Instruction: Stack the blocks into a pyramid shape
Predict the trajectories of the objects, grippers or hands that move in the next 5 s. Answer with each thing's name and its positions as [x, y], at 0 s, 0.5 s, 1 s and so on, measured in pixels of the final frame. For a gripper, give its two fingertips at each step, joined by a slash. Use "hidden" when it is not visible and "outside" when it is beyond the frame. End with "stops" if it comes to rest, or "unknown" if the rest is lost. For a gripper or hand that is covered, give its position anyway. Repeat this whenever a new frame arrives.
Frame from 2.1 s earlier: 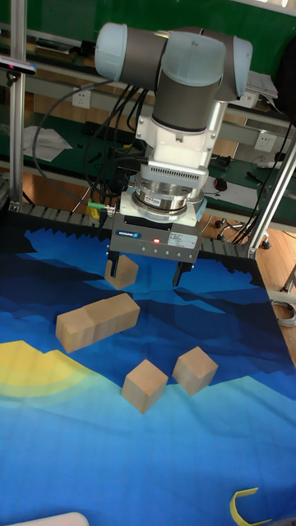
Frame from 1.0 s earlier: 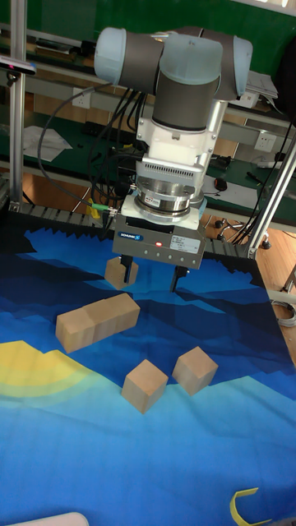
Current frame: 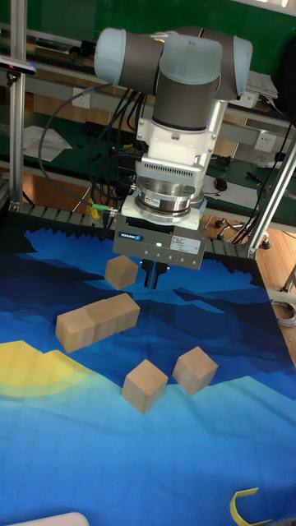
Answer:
gripper with black fingers: [146, 287]/[154, 288] [145, 286]/[153, 288] [145, 285]/[153, 287] [149, 286]/[157, 287] [156, 291]/[164, 292] [164, 290]/[171, 291] [172, 290]/[178, 290] [174, 290]/[180, 289] [177, 290]/[182, 289] [180, 288]/[185, 287] [183, 286]/[188, 285]

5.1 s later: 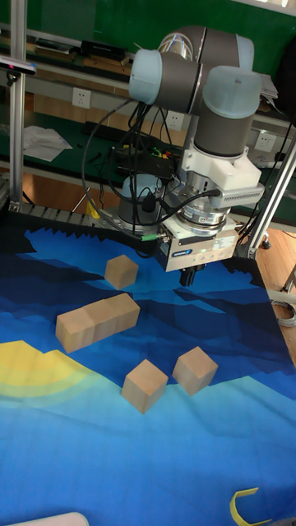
gripper with black fingers: [183, 286]/[189, 284] [181, 287]/[187, 285] [196, 322]/[201, 321] [208, 351]/[213, 349] [209, 352]/[214, 350] [209, 352]/[214, 351] [216, 363]/[221, 361] [221, 383]/[226, 381] [223, 393]/[227, 390] [224, 392]/[229, 389] [228, 383]/[232, 381]

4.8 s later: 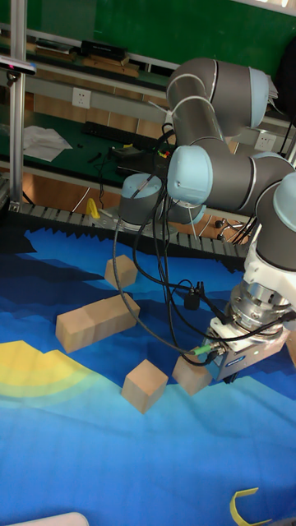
gripper with black fingers: [227, 383]/[232, 381] [228, 383]/[234, 381] [231, 386]/[236, 385] [235, 391]/[241, 390] [246, 408]/[251, 406] [240, 409]/[245, 406] [221, 400]/[230, 393] [206, 397]/[224, 383] [189, 397]/[220, 373] [185, 389]/[215, 364] [184, 385]/[212, 361]

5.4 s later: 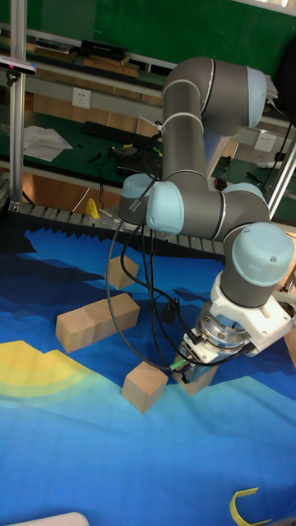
wooden cube: [195, 371] [195, 371] [196, 370] [197, 369] [197, 364] [197, 358] [194, 355] [182, 361] [179, 362] stops
gripper with black fingers: [183, 382]/[210, 359] [182, 380]/[206, 358] [183, 377]/[204, 358] [185, 375]/[203, 357] [185, 369]/[204, 353] [185, 363]/[205, 348] [186, 357]/[205, 344] [186, 346]/[203, 337] [193, 345]/[204, 341] [202, 349]/[208, 346] [221, 361]/[227, 359]

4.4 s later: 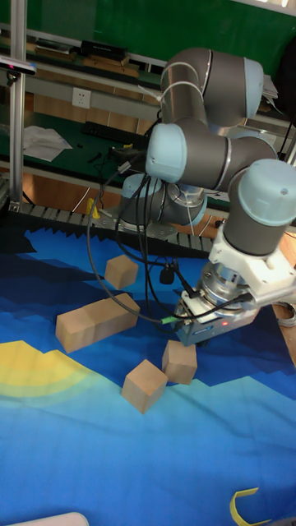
gripper with black fingers: [199, 346]/[204, 344] [217, 358]/[223, 357] [235, 371]/[241, 369] [236, 370]/[243, 369] [205, 365]/[211, 362] [175, 368]/[181, 365] [148, 373]/[154, 370] [135, 379]/[155, 370] [126, 385]/[159, 368] [120, 391]/[166, 365] [123, 392]/[163, 369]

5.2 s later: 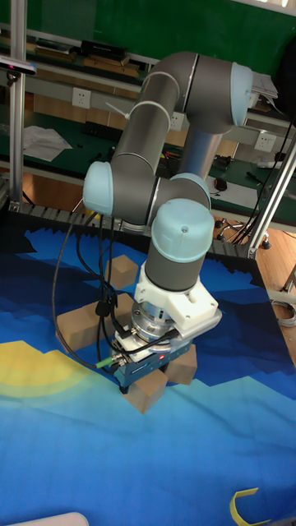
wooden cube: [145, 386] [145, 386] [145, 386] [145, 386] [145, 386] [145, 386] [146, 387] [149, 387] [152, 387] [150, 389] [146, 392]
gripper with black fingers: [124, 392]/[162, 370] [127, 395]/[165, 372] [131, 398]/[167, 374] [132, 398]/[167, 375] [131, 397]/[166, 375] [132, 396]/[165, 375] [133, 397]/[164, 376] [136, 397]/[166, 376] [140, 396]/[170, 376] [137, 394]/[168, 378] [133, 392]/[164, 380]

